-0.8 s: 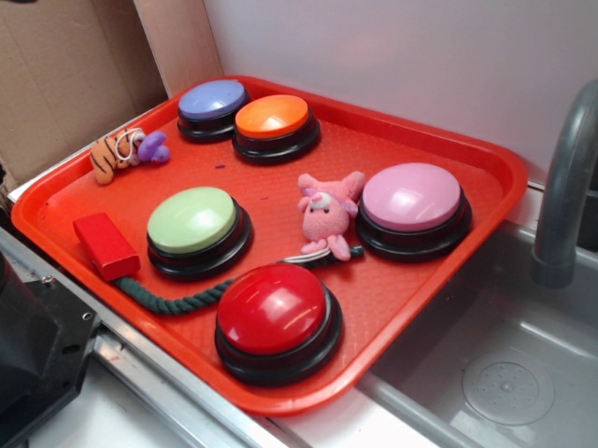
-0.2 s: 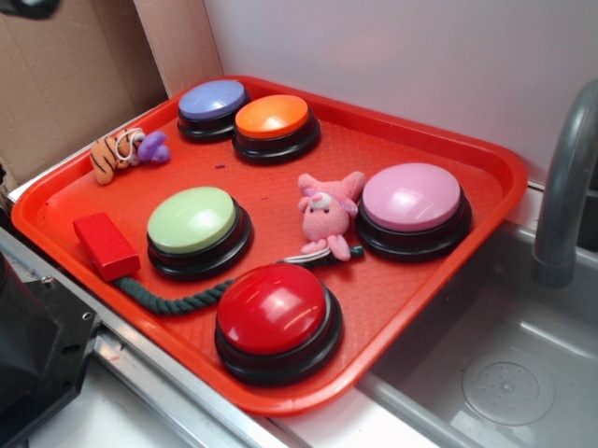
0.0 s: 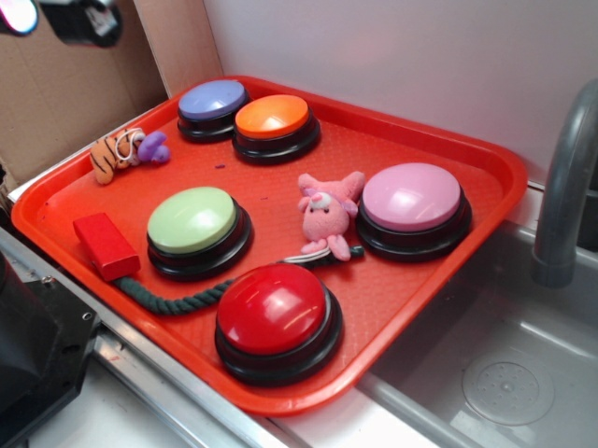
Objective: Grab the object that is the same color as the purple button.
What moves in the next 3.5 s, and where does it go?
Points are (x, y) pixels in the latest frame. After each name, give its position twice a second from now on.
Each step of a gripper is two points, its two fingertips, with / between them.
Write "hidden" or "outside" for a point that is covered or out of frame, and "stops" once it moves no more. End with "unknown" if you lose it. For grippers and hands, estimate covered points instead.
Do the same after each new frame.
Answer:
purple rubber duck: (153, 147) (153, 147) (153, 147) (153, 147) (153, 147) (151, 143) (138, 121) (125, 100)
robot's right gripper: (34, 33)/(99, 39) (69, 85)/(145, 79) (85, 105)/(152, 89) (109, 136)/(170, 118) (119, 156)/(178, 139) (123, 162)/(179, 145) (133, 157)/(171, 144) (114, 112)/(156, 97)

